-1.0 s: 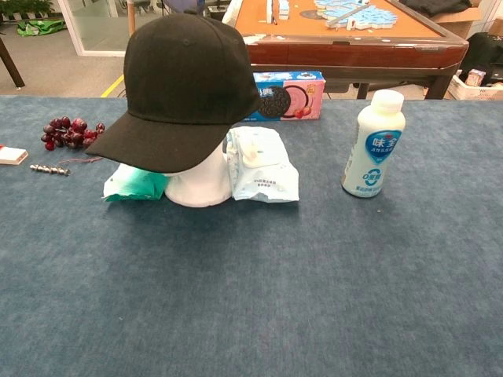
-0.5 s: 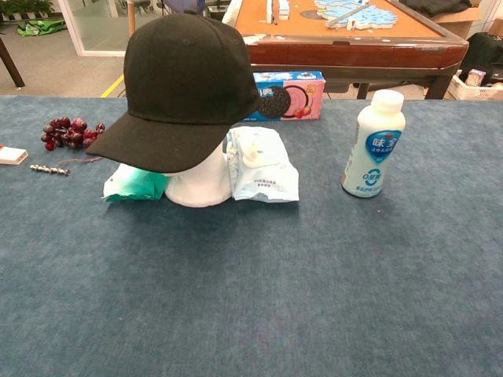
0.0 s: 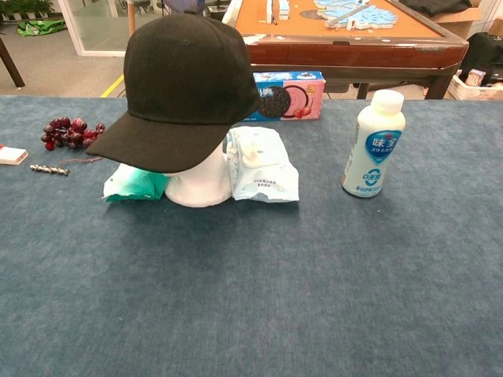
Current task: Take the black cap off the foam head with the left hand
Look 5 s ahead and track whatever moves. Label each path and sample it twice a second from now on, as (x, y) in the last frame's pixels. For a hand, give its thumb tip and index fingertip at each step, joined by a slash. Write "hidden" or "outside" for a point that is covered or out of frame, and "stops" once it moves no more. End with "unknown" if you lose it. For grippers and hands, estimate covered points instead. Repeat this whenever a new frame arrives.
black baseball cap: (179, 94) (179, 94) (179, 94) (179, 94) (179, 94) (179, 94) (180, 94) (181, 90) (179, 82) (178, 69) (173, 64)
left robot hand: outside outside (46, 188)/(61, 142) (81, 183)/(95, 136) (111, 181)/(125, 136) (134, 180)/(149, 136) (137, 170)/(149, 127) (135, 153)/(145, 106) (133, 138)/(144, 82) (123, 114)/(134, 90) (117, 103)/(129, 87)

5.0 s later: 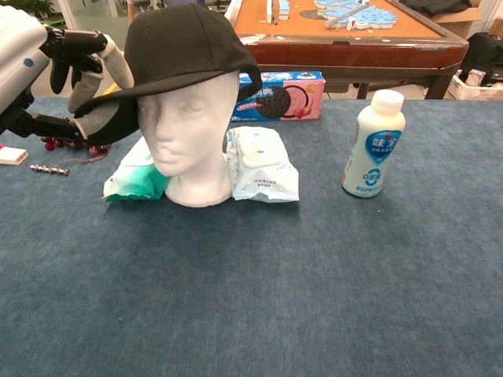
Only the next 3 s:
black baseball cap: (173, 64) (159, 53) (139, 34) (100, 34) (52, 72) (27, 113) (27, 144)
left robot hand: (117, 103)/(129, 87) (97, 68)/(107, 44) (80, 18)/(89, 7) (53, 6)/(63, 0) (16, 54)/(24, 39) (0, 117)/(21, 94) outside

